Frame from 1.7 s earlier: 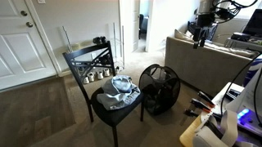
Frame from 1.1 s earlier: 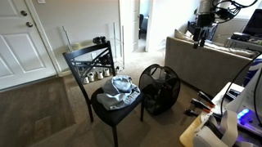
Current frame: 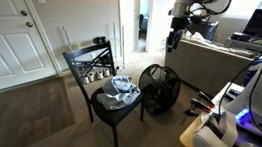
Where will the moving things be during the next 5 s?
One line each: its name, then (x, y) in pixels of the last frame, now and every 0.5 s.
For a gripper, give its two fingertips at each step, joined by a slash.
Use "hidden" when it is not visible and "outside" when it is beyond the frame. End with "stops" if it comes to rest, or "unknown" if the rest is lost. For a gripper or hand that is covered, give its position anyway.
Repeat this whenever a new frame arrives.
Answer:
gripper: (174, 49)/(169, 52) (164, 52)/(158, 55) (163, 52)/(158, 55) (163, 52)/(158, 55) (158, 50)/(151, 53) (142, 60)/(133, 63) (135, 61)/(126, 64) (136, 65)/(127, 68) (135, 65)/(127, 68) (132, 73)/(123, 76) (125, 83)/(117, 85)

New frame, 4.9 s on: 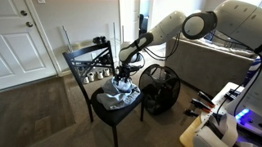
light blue jeans: (119, 93) (119, 93) (119, 94) (119, 94) (119, 94) (119, 94) (118, 93) (118, 91) (118, 89) stops
gripper: (125, 83)/(118, 85) (122, 82)/(115, 84) (125, 82)/(119, 85) (126, 83)/(120, 86) (124, 84)/(122, 86) (122, 85)/(122, 85) (118, 83)/(118, 83) (115, 75)/(115, 75) (116, 72)/(116, 72) (123, 68)/(123, 68) (123, 69)/(123, 69)

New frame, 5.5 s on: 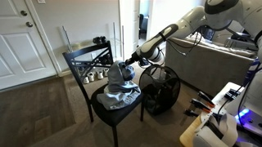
light blue jeans: (120, 87) (124, 81) (128, 76) (129, 70) (130, 66) (134, 67) (139, 68) (145, 65) (152, 63) (157, 62) (156, 62)
gripper: (124, 67)/(123, 67) (130, 50)/(129, 50) (138, 39)/(137, 39) (136, 30)/(135, 30) (143, 21)/(142, 21) (146, 28)/(146, 28) (153, 29)/(153, 29) (166, 22)/(166, 22) (171, 21)/(171, 21) (173, 24)/(173, 24) (168, 25)/(168, 24)

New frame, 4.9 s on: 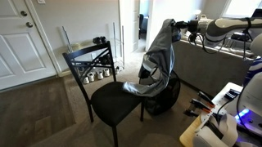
light blue jeans: (157, 62) (152, 59) (148, 50) (147, 47) (147, 44) (144, 47) (144, 47) (144, 48) (147, 43) (151, 36) (154, 34)
gripper: (171, 25)/(170, 25) (161, 20)/(161, 20) (160, 7)/(160, 7) outside outside outside outside (152, 1)/(152, 0) outside outside outside

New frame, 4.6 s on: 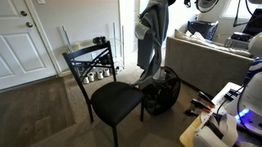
light blue jeans: (152, 35) (154, 33) (156, 32) (159, 31) (163, 29) (168, 27) (169, 26) (165, 27) (162, 29) (166, 34) (174, 38)

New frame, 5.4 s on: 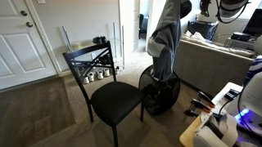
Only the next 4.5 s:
light blue jeans: (167, 40) (167, 41) (168, 44) (168, 45) (164, 44) (164, 46) (165, 49) (163, 59) (162, 69) (160, 75)
gripper: outside outside (177, 4)/(177, 4) (176, 7)/(176, 7) (172, 1)/(172, 1) (173, 5)/(173, 4) (176, 4)/(175, 1) (176, 1)/outside (165, 7)/outside (151, 32)/(147, 23)

